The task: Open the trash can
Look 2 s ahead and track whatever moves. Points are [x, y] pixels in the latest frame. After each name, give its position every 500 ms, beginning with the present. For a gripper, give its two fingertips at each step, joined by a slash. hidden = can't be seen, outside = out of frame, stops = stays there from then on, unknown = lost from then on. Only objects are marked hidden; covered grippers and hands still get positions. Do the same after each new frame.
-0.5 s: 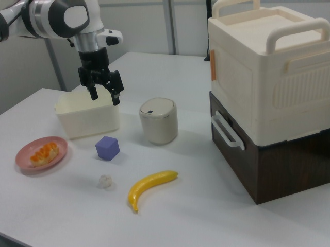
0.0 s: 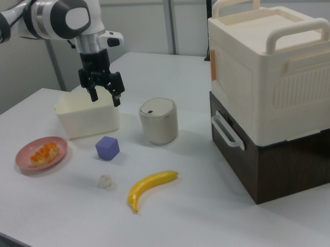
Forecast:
gripper: [117, 106]/[97, 101] [112, 108]/[102, 105] [122, 100]/[122, 100] [146, 102]/[145, 102] [152, 109]/[151, 109]

